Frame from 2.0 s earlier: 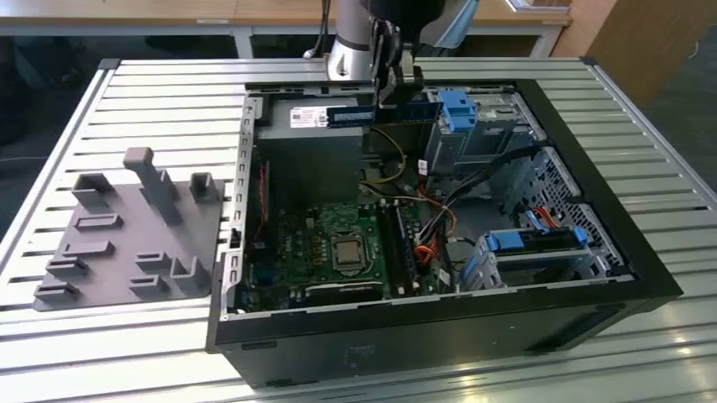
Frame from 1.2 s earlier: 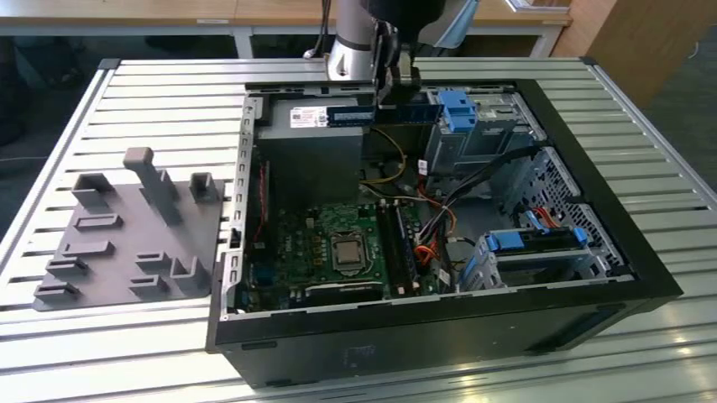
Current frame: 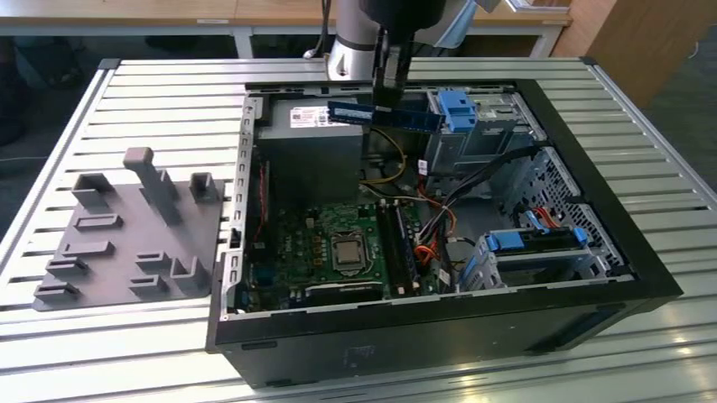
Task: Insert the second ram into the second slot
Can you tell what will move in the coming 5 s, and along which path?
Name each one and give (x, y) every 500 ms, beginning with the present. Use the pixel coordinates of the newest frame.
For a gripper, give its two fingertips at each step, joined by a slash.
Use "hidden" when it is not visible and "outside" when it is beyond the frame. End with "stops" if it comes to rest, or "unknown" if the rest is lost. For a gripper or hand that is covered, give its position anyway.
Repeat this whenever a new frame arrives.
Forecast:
blue RAM stick: (384, 118) (384, 119) (384, 121) (384, 123) (384, 125) (384, 128) (385, 131) (386, 135) (386, 139) (387, 143) (387, 148)
gripper: (383, 119)/(383, 122) (383, 120)/(383, 123) (384, 122)/(383, 124) (384, 124)/(383, 127) (384, 127)/(382, 129) (384, 129)/(382, 131) (384, 132)/(382, 134) (384, 134)/(382, 136) (385, 137)/(382, 138) stops

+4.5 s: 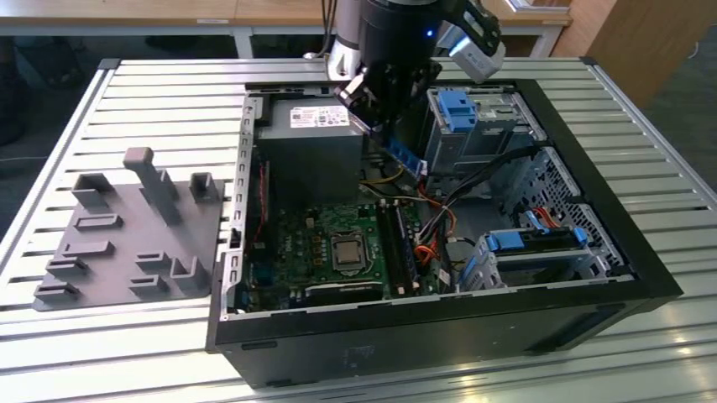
blue RAM stick: (387, 143) (387, 148) (388, 152) (388, 156) (388, 158) (389, 163) (389, 166) (389, 171) (389, 181) (390, 189) (389, 196)
gripper: (385, 140)/(382, 141) (385, 142)/(382, 143) (385, 145)/(382, 146) (385, 147)/(382, 148) (386, 148)/(383, 148) (387, 154)/(384, 154) (388, 158)/(385, 158) (388, 161)/(385, 162) (388, 170)/(385, 170) (388, 177)/(385, 178) (388, 182)/(384, 183)

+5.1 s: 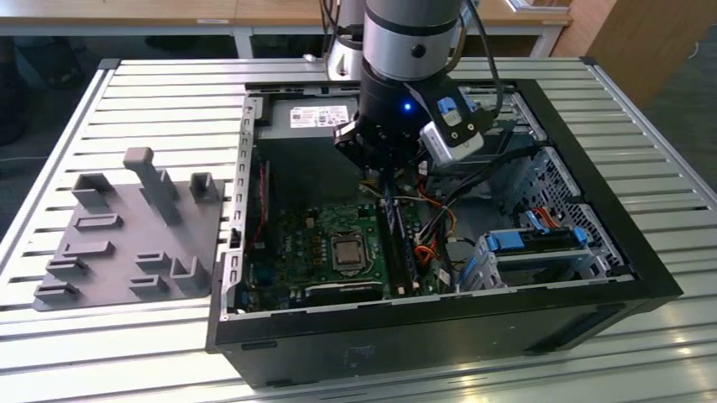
blue RAM stick: (389, 197) (389, 203) (390, 208) (390, 214) (391, 219) (392, 223) (393, 227) (395, 231) (396, 233) stops
gripper: (388, 183)/(384, 184) (387, 189)/(384, 189) (388, 201)/(385, 202) (388, 205)/(385, 205) (388, 207)/(384, 207) (388, 212)/(385, 212) (389, 215)/(386, 216) (390, 218)/(387, 219) (390, 222)/(387, 222) (391, 227)/(388, 227) (392, 230)/(389, 230)

